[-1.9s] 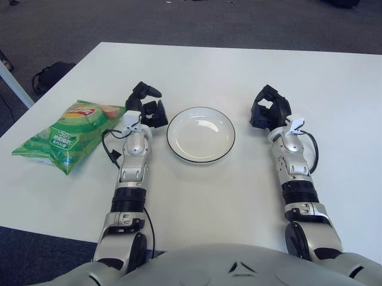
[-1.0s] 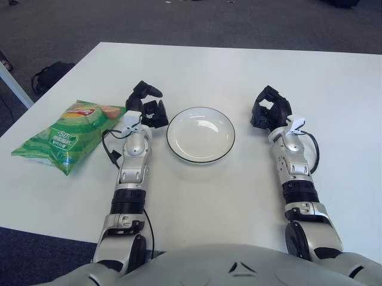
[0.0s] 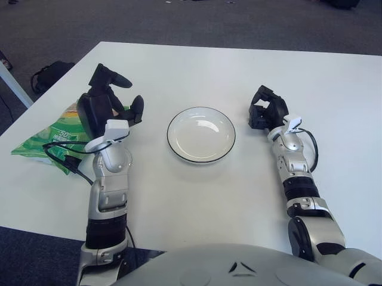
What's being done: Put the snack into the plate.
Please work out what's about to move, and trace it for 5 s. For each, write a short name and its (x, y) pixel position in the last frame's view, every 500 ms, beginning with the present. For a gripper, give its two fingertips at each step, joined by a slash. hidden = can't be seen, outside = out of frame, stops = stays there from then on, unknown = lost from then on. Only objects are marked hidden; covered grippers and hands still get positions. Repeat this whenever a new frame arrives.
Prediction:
green chip bag: (72, 132) (72, 132) (72, 132) (72, 132) (70, 131) (67, 129) (67, 122) (72, 115) (74, 111) (76, 110) (84, 106)
left gripper: (139, 97)/(131, 85) (129, 100)/(115, 87) (117, 106)/(95, 88) (106, 114)/(72, 88) (97, 125)/(61, 95) (95, 130)/(58, 100) (97, 126)/(60, 97) (99, 122)/(68, 93) (100, 118)/(78, 94) (98, 117)/(81, 93) (103, 114)/(91, 89)
right gripper: (252, 106)/(252, 103) (248, 106)/(248, 103) (245, 105)/(246, 102) stops

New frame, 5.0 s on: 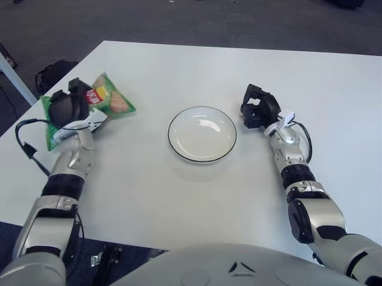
green chip bag: (84, 106) (104, 99) (118, 80) (130, 79) (148, 81) (167, 86) (179, 90) (188, 92) (194, 96) (201, 102) (205, 110)
left gripper: (103, 114)/(91, 89) (120, 107)/(112, 82) (133, 91)/(128, 63) (145, 90)/(141, 62) (161, 92)/(161, 64) (175, 98)/(178, 71) (183, 101)/(187, 75) (191, 102)/(195, 76) (197, 105)/(202, 78) (203, 110)/(209, 83) (207, 118)/(214, 93)
right gripper: (244, 105)/(245, 102) (244, 106)/(245, 103) (244, 107)/(244, 104) (245, 105)/(245, 101) (245, 102)/(245, 99) (247, 101)/(247, 98) (249, 97)/(251, 95) stops

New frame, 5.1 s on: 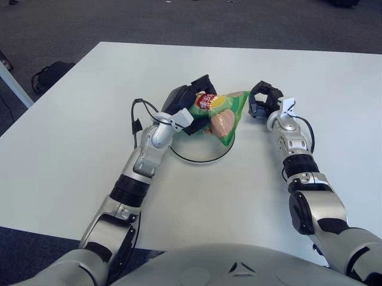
green chip bag: (206, 112) (207, 120) (210, 125) stops
left gripper: (208, 120)/(215, 95) (207, 127)/(218, 103) (208, 142)/(223, 108) (202, 142)/(220, 94) (193, 130)/(208, 75) (165, 106)/(169, 50) (149, 85)/(143, 46) (134, 77)/(133, 61) (135, 83)/(136, 74) (140, 91)/(142, 85) (146, 98)/(148, 94)

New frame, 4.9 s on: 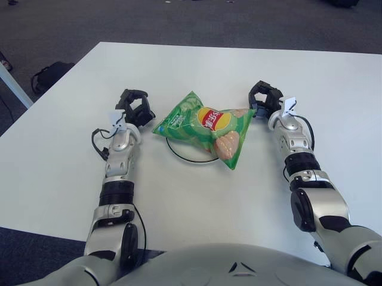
left gripper: (144, 98)/(147, 94) (152, 99)/(154, 95) (157, 101)/(158, 97) (158, 101)/(160, 97) (159, 100)/(161, 95) (160, 99)/(163, 94) (158, 98)/(160, 93) (156, 97)/(157, 93) (154, 99)/(155, 94) stops
right gripper: (250, 94)/(252, 92) (249, 98)/(251, 95) (247, 102)/(249, 99) (248, 107)/(250, 104) (252, 111)/(255, 107) (256, 114)/(259, 111) (260, 114)/(263, 112) (263, 114)/(266, 112) stops

